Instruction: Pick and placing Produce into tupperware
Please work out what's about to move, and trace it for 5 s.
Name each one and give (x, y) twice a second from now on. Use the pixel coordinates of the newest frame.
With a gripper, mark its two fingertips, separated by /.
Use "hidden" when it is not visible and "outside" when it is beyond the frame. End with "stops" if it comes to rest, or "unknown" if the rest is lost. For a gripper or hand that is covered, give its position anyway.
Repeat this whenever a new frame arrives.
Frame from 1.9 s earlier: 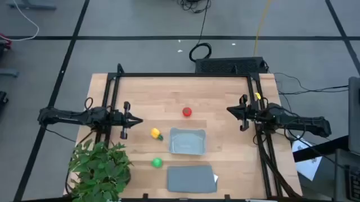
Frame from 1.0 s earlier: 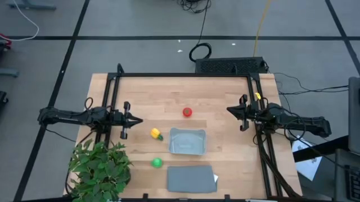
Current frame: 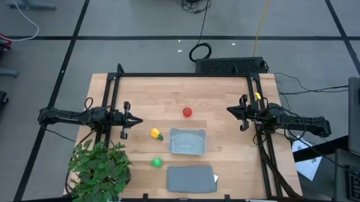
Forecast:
robot's right gripper: (226, 110)/(226, 110) (226, 110)/(226, 110) (226, 110)/(226, 110) (226, 110)/(226, 110) (226, 110)/(226, 110) (226, 109)/(226, 109) (226, 110)/(226, 110) (223, 108)/(224, 102) (212, 104)/(215, 94) (202, 105)/(203, 96) (196, 104)/(196, 94)

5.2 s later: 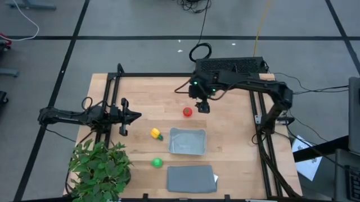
robot's right gripper: (195, 106)/(195, 96) (186, 105)/(185, 95) (182, 108)/(181, 98) (185, 115)/(182, 103) (189, 117)/(184, 105) (188, 118)/(183, 106) (188, 119)/(184, 107) (188, 120)/(184, 108) (188, 118)/(185, 109) stops

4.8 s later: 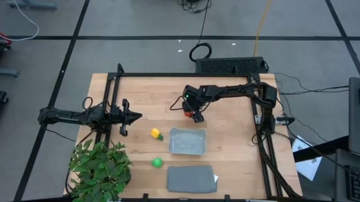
red toy tomato: (188, 112) (183, 114) (181, 120) (181, 132) (181, 136) (186, 140) stops
robot's right gripper: (189, 117)/(186, 109) (184, 119)/(181, 110) (182, 123)/(178, 114) (183, 137)/(177, 130) (183, 141)/(177, 134) (187, 144)/(181, 137) (186, 144)/(179, 137) stops

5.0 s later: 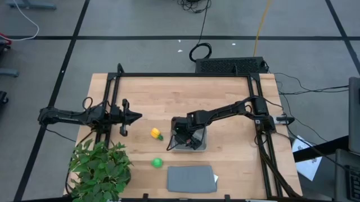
red toy tomato: (183, 141) (186, 137) (188, 134) stops
robot's left gripper: (142, 115)/(142, 116) (142, 115)/(142, 116) (142, 115)/(142, 116) (142, 115)/(142, 116) (142, 115)/(142, 116) (142, 115)/(142, 116) (142, 115)/(142, 116) (142, 115)/(142, 116) (142, 115)/(142, 116) (142, 114)/(142, 115) (139, 107)/(140, 108)
robot's right gripper: (185, 146)/(177, 137) (182, 140)/(175, 130) (177, 130)/(175, 126) (175, 126)/(175, 126) (186, 91)/(186, 91) (212, 90)/(212, 90) (212, 105)/(212, 105) (215, 115)/(215, 115) (218, 112)/(218, 112) stops

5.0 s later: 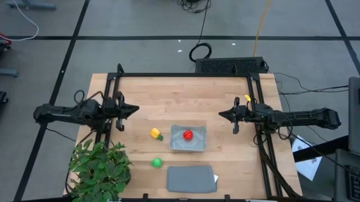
robot's left gripper: (139, 107)/(140, 108) (151, 108)/(152, 109) (159, 113)/(159, 114) (157, 122)/(157, 125) (158, 120)/(156, 131) (158, 122)/(154, 134) (160, 129)/(154, 140) stops

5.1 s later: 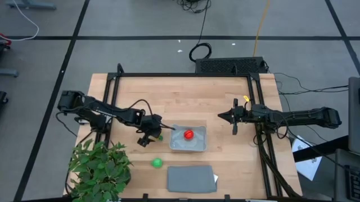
yellow toy pineapple: (156, 134) (156, 134) (157, 134) (158, 130) (159, 118) (161, 109) (168, 116) (176, 126) (182, 133) (181, 135) (181, 137)
robot's left gripper: (161, 130)/(155, 141) (161, 130)/(154, 140) (160, 132)/(156, 138) (160, 127)/(157, 133) (163, 115)/(161, 123) (161, 105)/(161, 113) (173, 111)/(173, 119) (184, 123)/(182, 131) (184, 131)/(182, 138) (183, 133)/(179, 140) (184, 134)/(180, 140)

